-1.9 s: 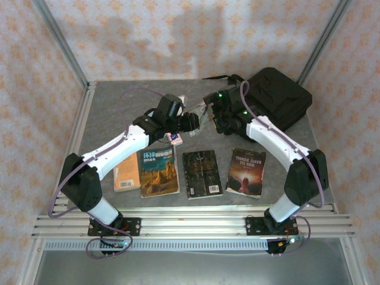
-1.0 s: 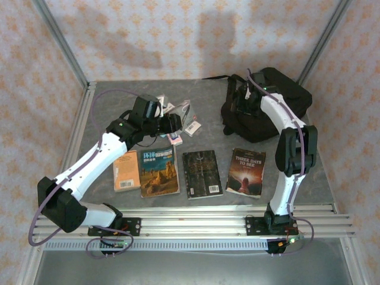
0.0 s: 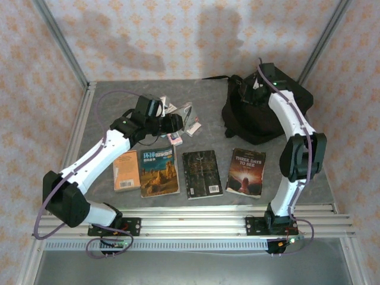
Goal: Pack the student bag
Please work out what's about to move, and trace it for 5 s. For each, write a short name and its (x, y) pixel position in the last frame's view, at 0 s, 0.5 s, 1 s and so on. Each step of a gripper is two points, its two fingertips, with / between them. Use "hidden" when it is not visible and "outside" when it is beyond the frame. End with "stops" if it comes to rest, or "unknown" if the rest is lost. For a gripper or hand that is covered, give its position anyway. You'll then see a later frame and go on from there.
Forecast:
black backpack: (266, 107) (256, 103) (243, 107) (239, 111) (236, 114) (236, 116) (237, 116) (239, 115) (239, 115) (243, 114) (244, 113)
clear plastic stationery pouch: (185, 118) (193, 119) (195, 112) (203, 112) (216, 108) (221, 104) (222, 104) (220, 105) (218, 109) (219, 116) (228, 119)
robot's left gripper: (176, 125)/(182, 123) (184, 125)/(191, 123) (185, 117)/(191, 115) (196, 120)/(202, 118) (210, 112)/(215, 110) (215, 107)/(219, 104) (215, 108)/(219, 105) (214, 109)/(218, 107) (208, 112)/(212, 109) (211, 118)/(215, 115) (229, 116)/(233, 113)
robot's right gripper: (248, 100)/(248, 100) (256, 74)/(256, 74) (233, 75)/(233, 75) (226, 80)/(226, 80) (217, 90)/(224, 94) (222, 91)/(242, 98) (236, 94)/(256, 102) (236, 92)/(249, 97) (239, 96)/(239, 96) (243, 87)/(243, 87) (239, 84)/(239, 84)

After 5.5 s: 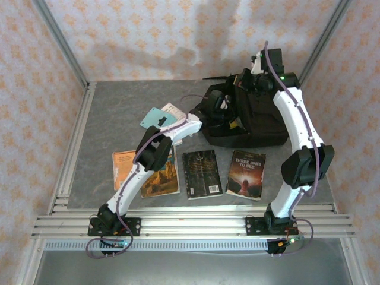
black backpack: (246, 113) (244, 115) (242, 116) (241, 116) (241, 116) (241, 116) (241, 116) (242, 116) (242, 116) (242, 116) (240, 118)
small pink tissue pack: (174, 137) (174, 137) (174, 137) (174, 137) (174, 137) (178, 132) (187, 121) (198, 112) (217, 112) (231, 112) (231, 113)
robot's left gripper: (239, 121)/(248, 111) (213, 105)/(225, 97) (175, 117)/(191, 111) (163, 130)/(181, 124) (165, 136)/(181, 132) (168, 139)/(178, 136) (167, 131)/(174, 129) (204, 104)/(212, 102) (220, 114)/(226, 111) (229, 108)/(242, 101) (211, 107)/(225, 100)
robot's right gripper: (236, 83)/(236, 83) (243, 86)/(243, 86) (234, 95)/(234, 95) (237, 98)/(237, 98) (237, 98)/(237, 99) (238, 99)/(238, 99) (239, 97)/(239, 97) (235, 96)/(236, 96) (236, 93)/(236, 93) (235, 89)/(235, 89) (240, 93)/(240, 93)

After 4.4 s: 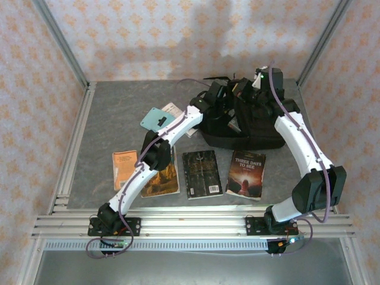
robot's left gripper: (230, 106)/(242, 99) (216, 109)/(230, 102) (173, 121)/(190, 114) (127, 150)/(146, 141) (132, 147)/(150, 136) (136, 141)/(149, 127) (140, 134)/(146, 126) (144, 135)/(149, 128) (145, 132)/(149, 125) stops
robot's right gripper: (235, 89)/(235, 89) (239, 91)/(239, 91) (242, 98)/(242, 98) (239, 103)/(239, 103) (239, 103)/(240, 103) (213, 91)/(230, 93) (170, 101)/(185, 102) (161, 110)/(174, 111) (157, 111)/(169, 114) (157, 114)/(167, 118) (161, 119)/(165, 121)

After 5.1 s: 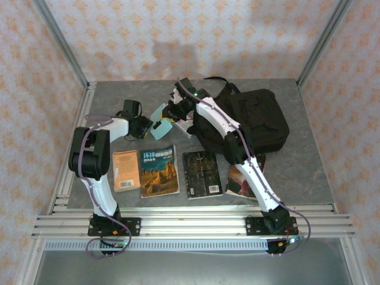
light blue calculator: (158, 122) (173, 107) (182, 105) (181, 113) (179, 117) (179, 117) (176, 118) (167, 122) (157, 126) (156, 126) (161, 123)
robot's left gripper: (146, 131)/(150, 125) (135, 116)/(142, 104) (139, 119)/(146, 104) (150, 127)/(158, 112) (159, 124)/(168, 114) (171, 117)/(174, 112) (173, 116)/(174, 114) (155, 117)/(156, 114) (145, 120)/(147, 118) (145, 127)/(148, 124) (152, 126)/(155, 124)
robot's right gripper: (162, 119)/(165, 120) (173, 108)/(176, 108) (183, 107)/(186, 105) (183, 127)/(184, 124) (184, 125)/(184, 122) (183, 127)/(183, 124) (184, 131)/(186, 124) (185, 134)/(195, 118) (201, 101)/(215, 97) (220, 106)/(234, 105) (233, 112)/(245, 111)

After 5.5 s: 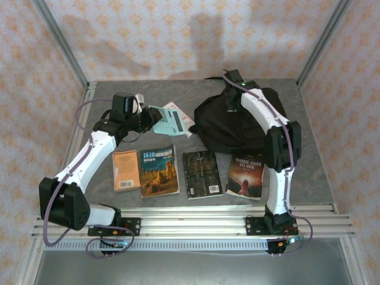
light blue calculator: (167, 121) (172, 117) (177, 113) (188, 111) (205, 106) (214, 107) (213, 108) (214, 112) (223, 118) hidden hidden
robot's left gripper: (159, 119)/(162, 116) (164, 115)/(167, 112) (171, 111)/(174, 108) (182, 112)/(184, 110) (198, 102)/(200, 100) (207, 104)/(209, 103) (207, 105)/(209, 104) (202, 107)/(204, 106) (227, 113)/(229, 112) (249, 123)/(259, 112) (223, 126)/(238, 117)
robot's right gripper: (239, 108)/(239, 108) (238, 103)/(238, 103) (239, 101)/(239, 101) (237, 102)/(237, 102) (229, 90)/(243, 96) (222, 91)/(236, 95) (233, 98)/(233, 98) (242, 87)/(242, 87) (238, 87)/(238, 87) (233, 85)/(233, 85) (242, 90)/(242, 90)

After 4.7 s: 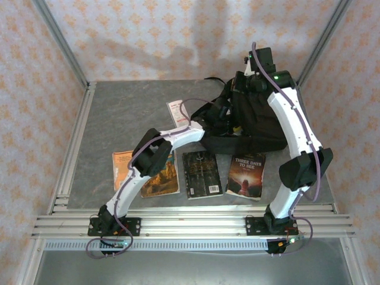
black backpack: (241, 117) (235, 122) (238, 122) (243, 121) (248, 119) (251, 118) (254, 116) (256, 116) (255, 119) stops
clear plastic stationery pouch: hidden (226, 131) hidden hidden hidden hidden (248, 123) (253, 122) (252, 123) hidden hidden
small pink tissue pack: hidden (221, 122) hidden hidden hidden hidden (242, 114) (243, 111) (242, 115) hidden hidden
robot's left gripper: (242, 124)/(254, 114) (211, 124)/(227, 116) (199, 120)/(218, 115) (168, 111)/(188, 104) (177, 115)/(192, 108) (203, 114)/(204, 113) (210, 123)/(210, 123) (220, 127)/(220, 127) (207, 128)/(219, 124) (171, 107)/(181, 100) (172, 118)/(177, 114)
robot's right gripper: (235, 86)/(235, 86) (244, 92)/(244, 92) (252, 88)/(252, 88) (256, 73)/(256, 73) (241, 87)/(241, 87) (242, 87)/(242, 87) (248, 75)/(248, 75) (253, 83)/(253, 83) (244, 99)/(257, 99) (203, 87)/(216, 87) (186, 105)/(195, 106)

